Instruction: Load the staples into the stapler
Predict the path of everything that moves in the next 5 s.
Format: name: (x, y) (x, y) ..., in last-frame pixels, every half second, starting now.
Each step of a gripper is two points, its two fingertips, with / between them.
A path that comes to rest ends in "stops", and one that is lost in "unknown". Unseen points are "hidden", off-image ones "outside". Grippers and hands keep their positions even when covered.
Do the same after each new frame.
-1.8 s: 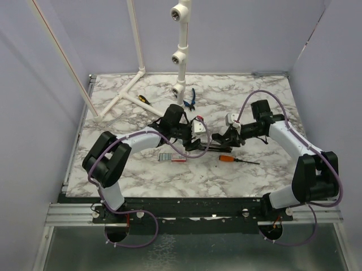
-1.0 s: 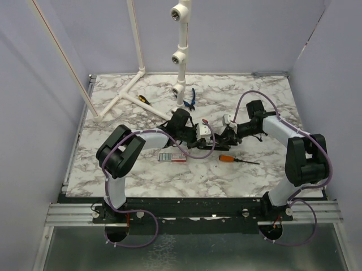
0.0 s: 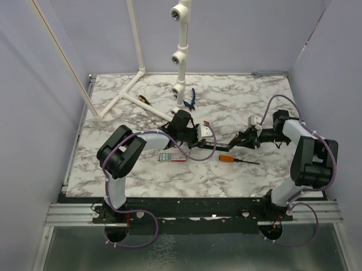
robot's left gripper: (205, 141)/(205, 143) (204, 141)/(205, 143) (204, 140)/(204, 142) (201, 141)/(202, 146) (198, 137)/(202, 150) (180, 127)/(186, 140) (167, 126)/(174, 137) (198, 137)/(200, 144) (204, 142)/(206, 147) stops
robot's right gripper: (237, 143)/(237, 139) (242, 144)/(243, 141) (247, 145)/(248, 139) (247, 140)/(256, 124) (236, 133)/(246, 117) (213, 132)/(221, 115) (201, 139)/(209, 122) (226, 134)/(235, 117) (237, 138)/(246, 123) (239, 143)/(247, 129) (235, 135)/(245, 124)

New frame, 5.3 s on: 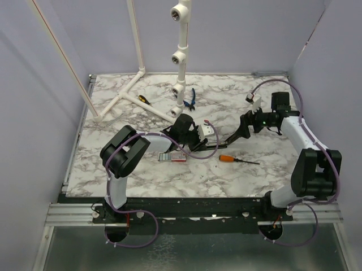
light blue stapler: hidden hidden hidden hidden (179, 135) (179, 135) (179, 135) (179, 135) (180, 138) (181, 148) (180, 151)
robot's left gripper: (205, 142)/(206, 147) (205, 142)/(206, 147) (202, 137)/(205, 149) (192, 125)/(198, 142) (152, 117)/(166, 130) (141, 117)/(157, 126) (139, 116)/(155, 125) (139, 116)/(155, 125) (149, 118)/(162, 132) (165, 123)/(166, 143) (175, 139)/(170, 156)
robot's right gripper: (236, 133)/(247, 124) (244, 136)/(255, 130) (244, 132)/(255, 123) (237, 126)/(249, 112) (226, 122)/(234, 110) (185, 145)/(192, 131) (180, 139)/(187, 130) (181, 141)/(186, 137) (185, 137)/(188, 132) (189, 152)/(189, 147) (187, 155)/(186, 152)

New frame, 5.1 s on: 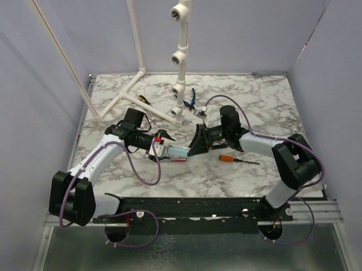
light blue stapler: (180, 151) (180, 152) (179, 152) (180, 152) (183, 157) (190, 175) (191, 176) (191, 176) (189, 176) (186, 175) (186, 175)
robot's left gripper: (176, 142)/(171, 157) (176, 148)/(173, 157) (177, 149)/(174, 155) (176, 149)/(174, 155) (178, 153)/(178, 154) (182, 148)/(181, 156) (188, 159)/(187, 177) (190, 162)/(193, 181) (185, 154)/(186, 174) (181, 163)/(180, 183) (179, 168)/(177, 185)
robot's right gripper: (187, 154)/(186, 151) (188, 154)/(187, 152) (188, 155)/(187, 153) (188, 155)/(187, 152) (187, 147)/(187, 140) (195, 147)/(196, 136) (213, 152)/(216, 141) (217, 149)/(222, 138) (217, 150)/(222, 140) stops

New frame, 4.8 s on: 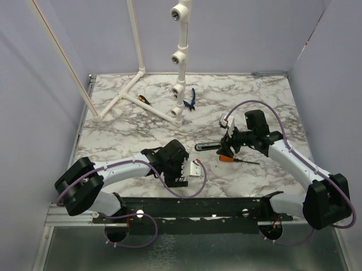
light blue stapler: (186, 175) (186, 175) (192, 172) (202, 164) (205, 161) (208, 159) (210, 158) (210, 154) (208, 146) (208, 141) (209, 141)
robot's left gripper: (179, 167)/(178, 185) (180, 169)/(179, 180) (184, 166)/(184, 168) (188, 155)/(188, 156) (192, 152)/(192, 154) (196, 152)/(196, 153) (196, 144)/(194, 160) (194, 141)/(195, 158) (204, 142)/(204, 153) (207, 145)/(207, 152) (206, 146)/(206, 151)
robot's right gripper: (217, 152)/(221, 141) (216, 153)/(220, 142) (215, 155)/(218, 145) (209, 158)/(209, 148) (201, 156)/(200, 150) (199, 159)/(198, 157) (200, 160)/(199, 158) (206, 148)/(207, 143) (207, 142)/(207, 137) stops

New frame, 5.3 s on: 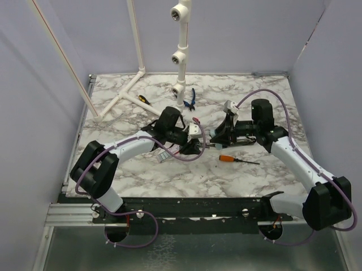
light blue stapler: (210, 141) (211, 144) (211, 144) (211, 145) (211, 145) (210, 149) stops
robot's left gripper: (202, 148)/(202, 153) (196, 146)/(196, 151) (195, 146)/(196, 152) (196, 145)/(197, 150) (197, 147)/(197, 153) (193, 153)/(194, 164) (193, 147)/(195, 161) (203, 142)/(204, 154) (206, 148)/(206, 159) (207, 147)/(207, 158) (208, 146)/(208, 156)
robot's right gripper: (210, 138)/(211, 134) (218, 140)/(219, 135) (219, 142)/(220, 137) (220, 139)/(221, 135) (218, 142)/(219, 137) (215, 148)/(215, 143) (211, 153)/(212, 149) stops

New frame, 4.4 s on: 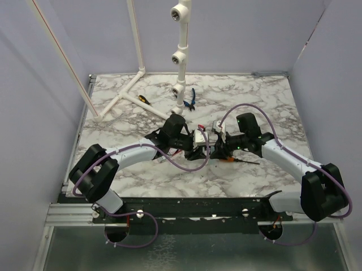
light blue stapler: (210, 152) (210, 152) (210, 155) (210, 159) (210, 161) (211, 161) (212, 160) (214, 158) (215, 156) stops
robot's left gripper: (207, 148)/(207, 157) (208, 146)/(208, 157) (204, 149)/(205, 154) (196, 157)/(196, 162) (197, 162)/(196, 166) (199, 162)/(199, 166) (199, 162)/(199, 166) (201, 162)/(200, 166) (201, 161)/(201, 167) (203, 157)/(202, 170) (209, 146)/(210, 159)
robot's right gripper: (210, 156)/(211, 151) (210, 156)/(211, 151) (211, 155)/(212, 150) (217, 157)/(218, 152) (219, 160)/(219, 155) (222, 160)/(222, 154) (222, 160)/(222, 155) (222, 157)/(222, 153) stops

